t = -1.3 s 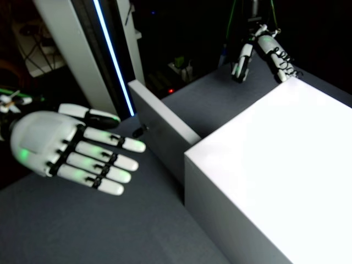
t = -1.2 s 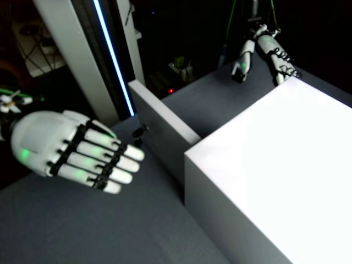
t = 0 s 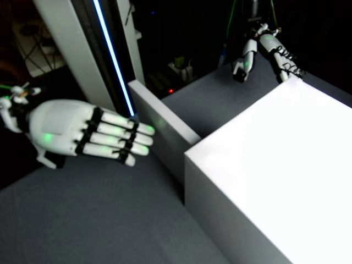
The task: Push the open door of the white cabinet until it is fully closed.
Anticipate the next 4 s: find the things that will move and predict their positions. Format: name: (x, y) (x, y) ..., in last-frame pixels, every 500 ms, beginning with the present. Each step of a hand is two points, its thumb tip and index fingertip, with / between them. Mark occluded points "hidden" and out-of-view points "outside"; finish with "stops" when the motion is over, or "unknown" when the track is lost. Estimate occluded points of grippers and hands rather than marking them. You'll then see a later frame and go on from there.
white cabinet door: (164, 136) (180, 131) (195, 127) (208, 128) (219, 130) hidden hidden hidden hidden
left robot hand: (124, 125)/(153, 131) (139, 116)/(167, 120) (156, 107)/(183, 111) (173, 104)/(199, 102) (189, 104)/(213, 102) (204, 112)/(230, 111) (194, 103)/(225, 103) (167, 98)/(204, 104) (132, 113)/(161, 132)
right robot hand: (241, 81)/(285, 82) (243, 80)/(290, 79) (244, 78)/(293, 76) (245, 78)/(296, 75) (246, 77)/(298, 73) (246, 77)/(299, 71) (247, 77)/(301, 70) (247, 77)/(300, 69) (246, 78)/(301, 66)

